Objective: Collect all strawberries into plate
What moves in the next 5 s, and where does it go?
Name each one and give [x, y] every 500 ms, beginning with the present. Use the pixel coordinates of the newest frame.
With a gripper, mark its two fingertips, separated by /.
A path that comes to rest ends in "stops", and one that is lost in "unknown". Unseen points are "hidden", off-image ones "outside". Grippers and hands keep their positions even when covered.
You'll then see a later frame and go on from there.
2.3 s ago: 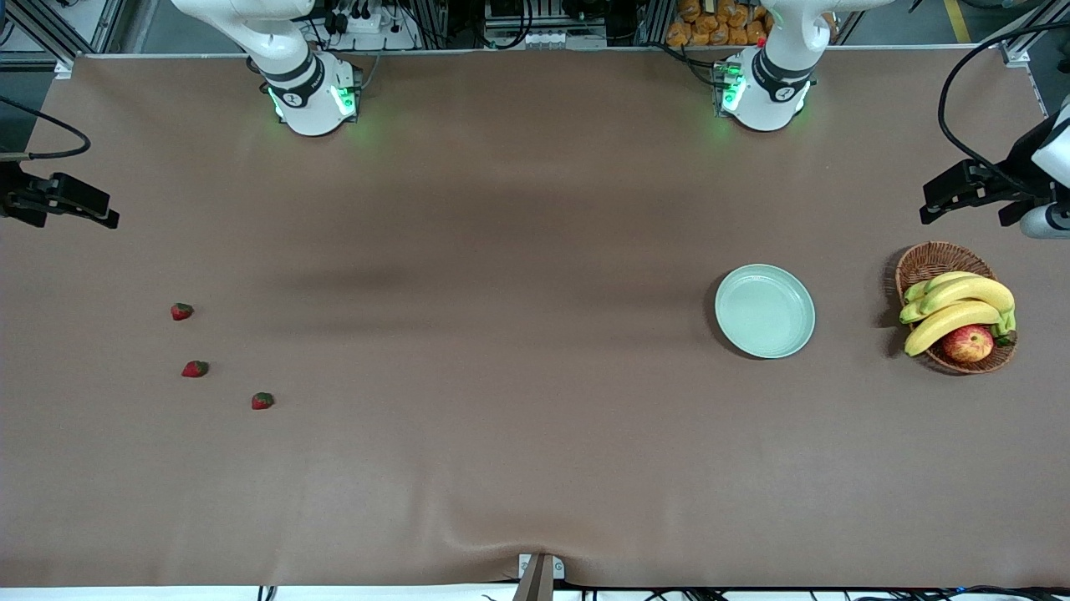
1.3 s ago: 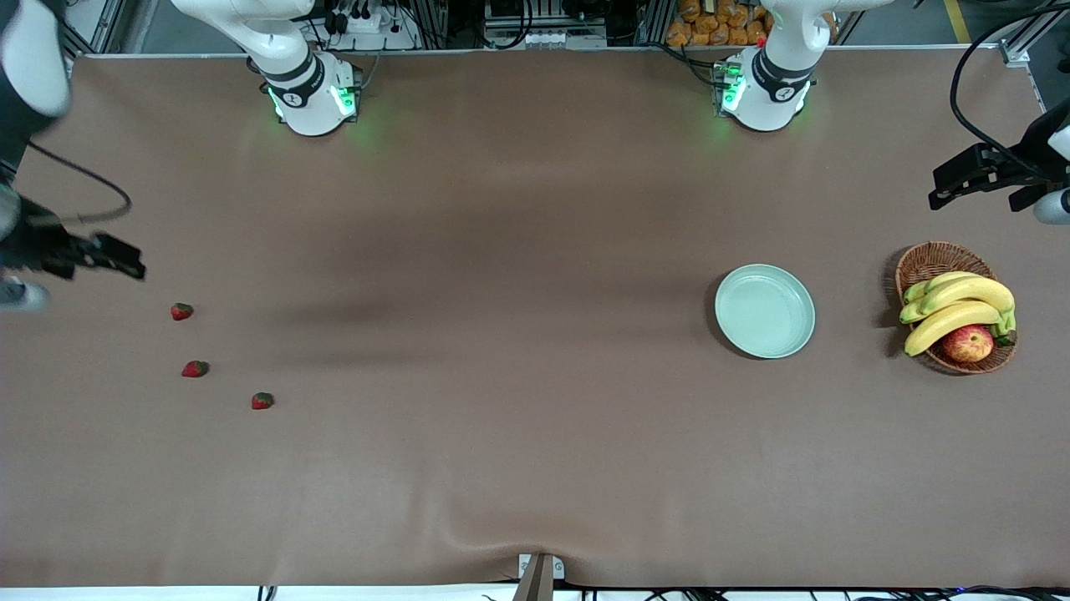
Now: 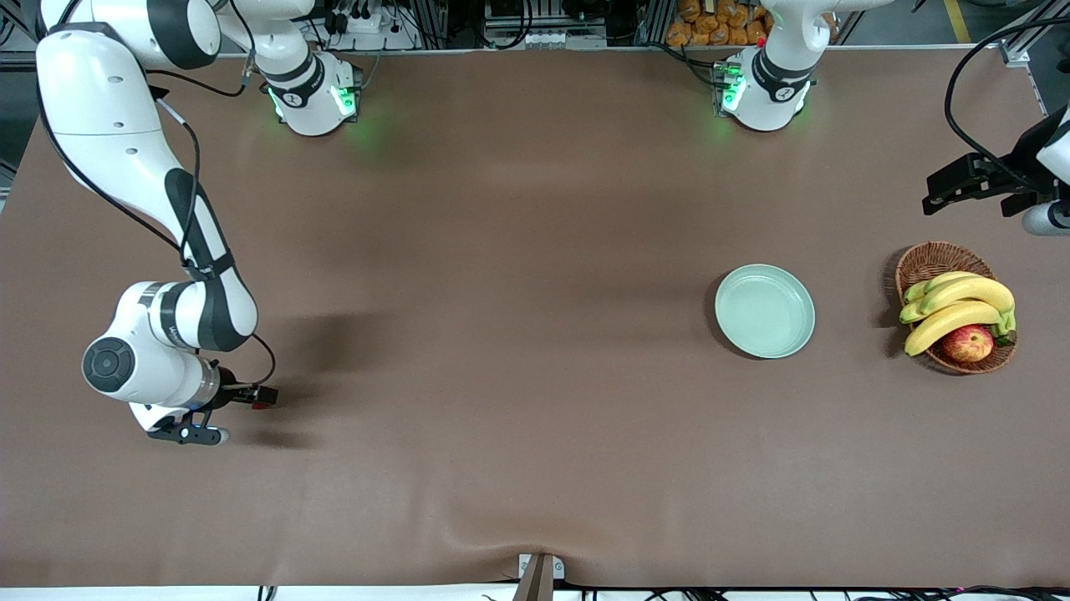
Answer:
red strawberry: [262, 401] [262, 401] [263, 401] [283, 399] [361, 384] [431, 367] hidden [580, 326] [601, 324] [614, 322] [619, 321]
robot's left gripper: [928, 210]/[1000, 210] [924, 211]/[997, 212] [922, 215]/[994, 216] [918, 218]/[990, 220] [917, 220]/[988, 221] [916, 221]/[987, 222] [911, 224]/[981, 225] [897, 232]/[963, 233] [867, 243]/[924, 245] [805, 261]/[859, 266] [700, 283]/[753, 284]
robot's right gripper: [227, 394]/[270, 399] [233, 396]/[274, 402] [254, 400]/[272, 402] [272, 398]/[287, 399] [359, 382]/[374, 380] [458, 358]/[473, 354] [536, 334]/[551, 330] [564, 332]/[579, 328] [571, 332]/[595, 324] [533, 364]/[576, 354] [450, 378]/[497, 369]

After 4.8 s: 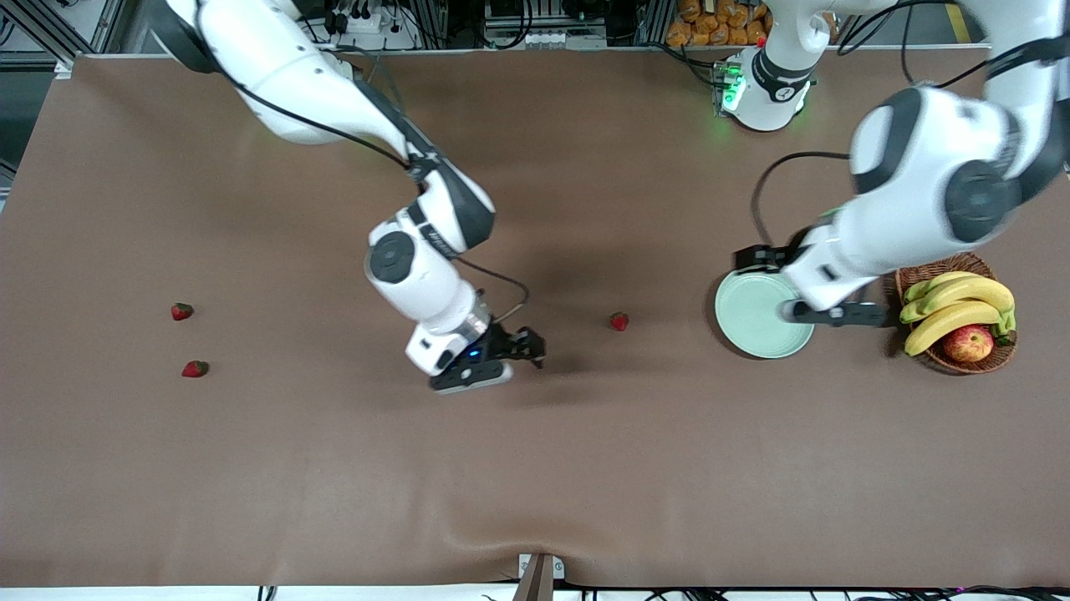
red strawberry: [196, 369] [196, 369] hidden [196, 369] [196, 369] [196, 369] [196, 369] [196, 369] [196, 369] [198, 376] [262, 392]
robot's left gripper: [737, 272]/[790, 274] [666, 303]/[716, 301] [625, 327]/[674, 321] [599, 334]/[642, 320] [595, 333]/[632, 311] [605, 334]/[637, 312] [615, 330]/[630, 318] [654, 346]/[665, 337] [723, 333]/[735, 325] [746, 320]/[762, 311] [763, 318]/[809, 294]
robot's right gripper: [491, 375]/[536, 365] [380, 375]/[428, 365] [260, 371]/[309, 361] [160, 363]/[215, 352] [128, 361]/[182, 354] [144, 368]/[190, 365] [167, 370]/[210, 368] [176, 368]/[217, 367] [193, 369]/[208, 369] [195, 375]/[209, 374] [247, 398]/[263, 394]

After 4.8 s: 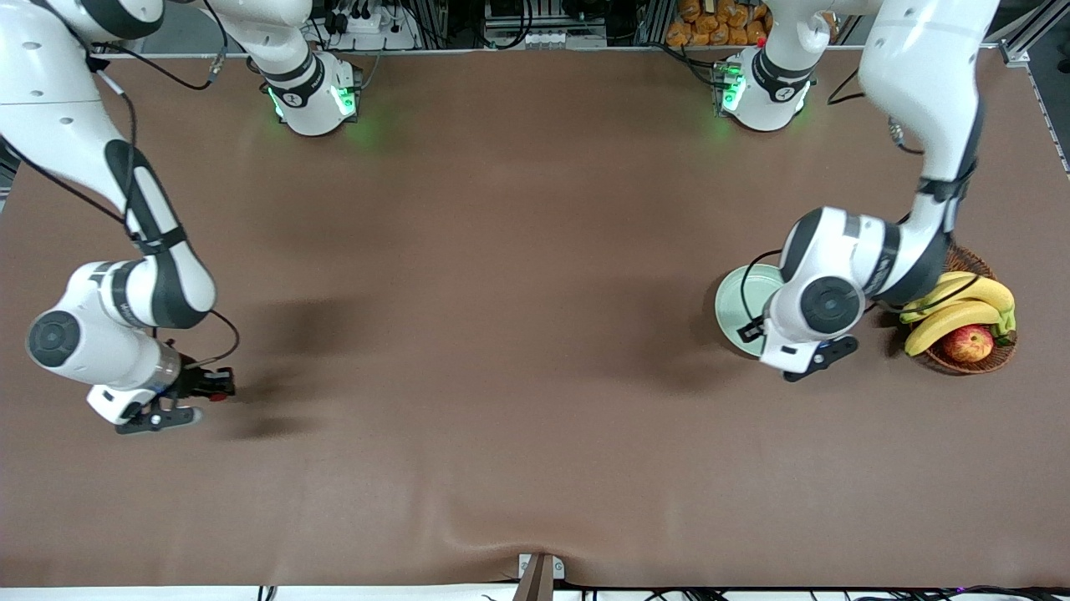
red strawberry: [217, 394] [330, 389] [443, 356] hidden hidden hidden hidden [599, 311] hidden hidden hidden
robot's left gripper: [753, 329]/[789, 309] [764, 302]/[813, 277] [758, 306]/[811, 280] [769, 294]/[830, 277] [784, 282]/[849, 271] [753, 298]/[813, 290] [703, 316]/[759, 306] [638, 318]/[688, 303] [586, 323]/[631, 307] [575, 328]/[619, 317] [579, 319]/[619, 312]
robot's right gripper: [215, 394]/[231, 391] [326, 390]/[341, 385] [439, 353]/[455, 349] [523, 323]/[539, 320] [580, 308]/[595, 306] [595, 309]/[611, 307] [564, 328]/[608, 327] [501, 340]/[549, 338] [444, 359]/[492, 351] [326, 370]/[378, 361] [224, 377]/[278, 351]

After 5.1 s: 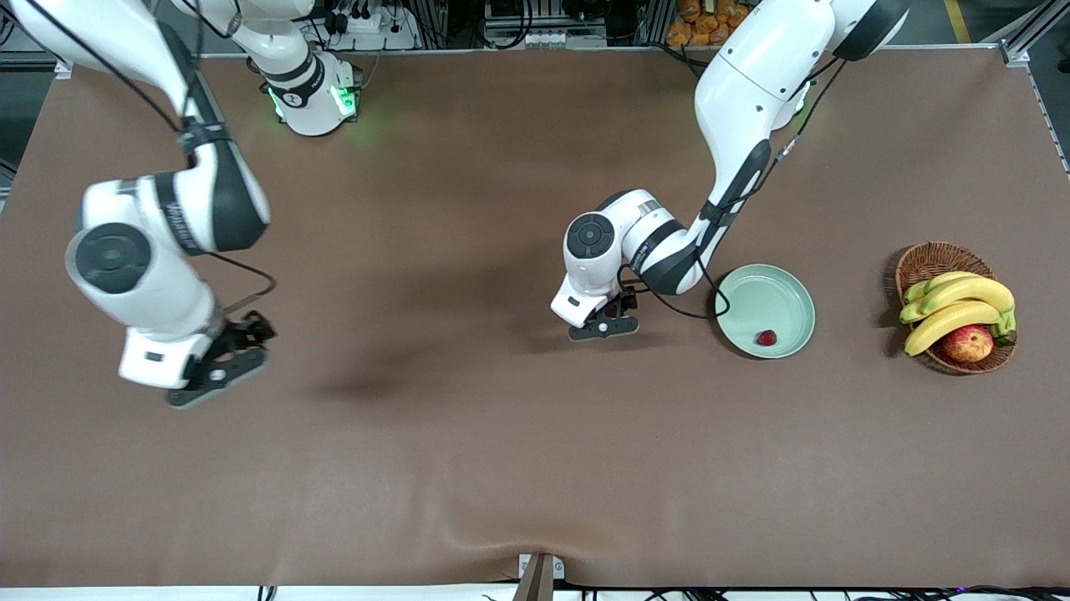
red strawberry: hidden hidden hidden [182, 311] [182, 311] hidden hidden hidden [364, 354] hidden [537, 343]
robot's left gripper: [579, 319]/[618, 312] [585, 318]/[607, 315] [596, 318]/[610, 316] [648, 340]/[664, 337] [726, 332]/[742, 330] [731, 324]/[756, 321] [729, 329]/[777, 323] [729, 321]/[781, 314] [737, 320]/[791, 311] [745, 323]/[801, 312] [747, 326]/[804, 315]
robot's right gripper: [200, 376]/[255, 349] [116, 337]/[174, 325] [109, 317]/[158, 318] [144, 309]/[185, 319] [158, 306]/[196, 317] [165, 307]/[199, 316] [183, 307]/[196, 310] [207, 333]/[221, 332] [323, 354]/[336, 348] [466, 347]/[479, 337] [537, 346]/[548, 336]

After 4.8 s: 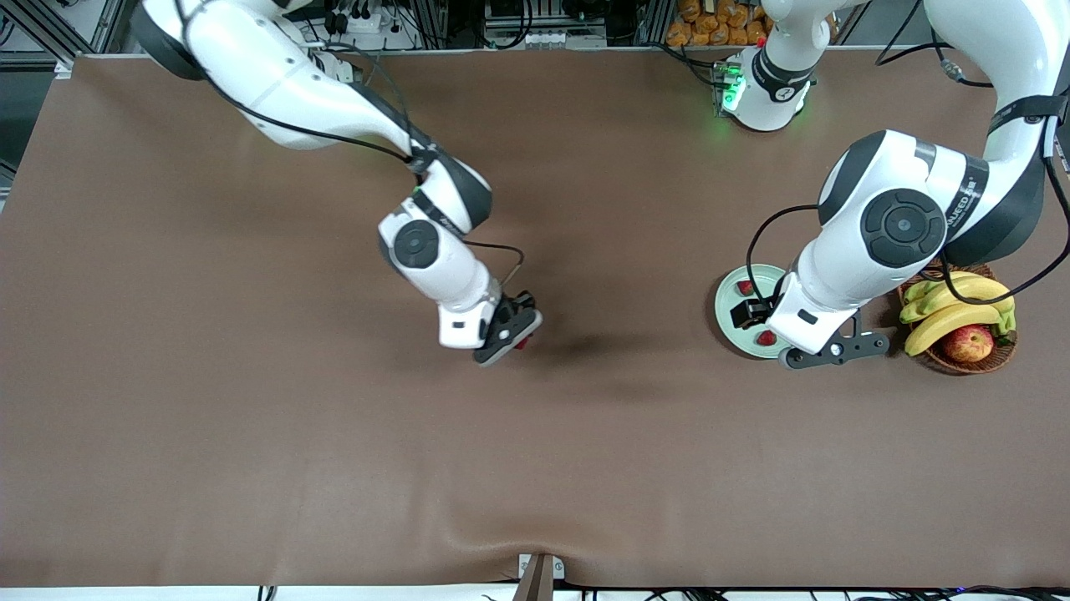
red strawberry: [522, 341] [559, 347] [563, 362] [565, 370] [568, 372] [568, 372] [568, 372] [568, 372] hidden hidden hidden
robot's left gripper: [746, 324]/[802, 313] [737, 322]/[792, 311] [699, 311]/[752, 300] [677, 307]/[729, 295] [619, 311]/[671, 306] [569, 332]/[617, 342] [556, 344]/[601, 356] [548, 349]/[591, 362] [541, 357]/[582, 371] [547, 363]/[581, 374] [559, 370]/[579, 376]
robot's right gripper: [515, 344]/[527, 334] [555, 350]/[567, 341] [558, 371]/[575, 359] [524, 397]/[563, 372] [458, 400]/[503, 376] [313, 380]/[368, 357] [182, 339]/[245, 321] [99, 284]/[165, 274] [65, 235]/[129, 232] [58, 216]/[122, 220] [49, 205]/[113, 210]

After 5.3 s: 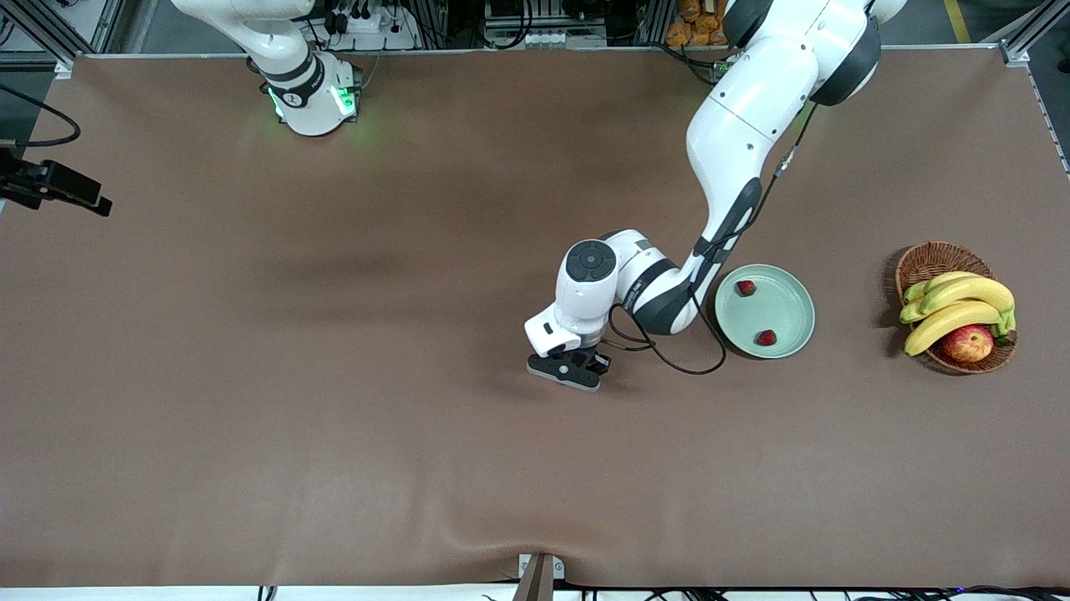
robot's left gripper: [561, 375]/[576, 379] [580, 381]/[596, 385] [619, 369]/[637, 371] [705, 351]/[724, 353] [731, 335]/[749, 337] [740, 332]/[757, 333] [738, 322]/[753, 322] [741, 326]/[783, 327] [783, 318]/[841, 316] [815, 289]/[880, 283] [852, 243]/[921, 234]

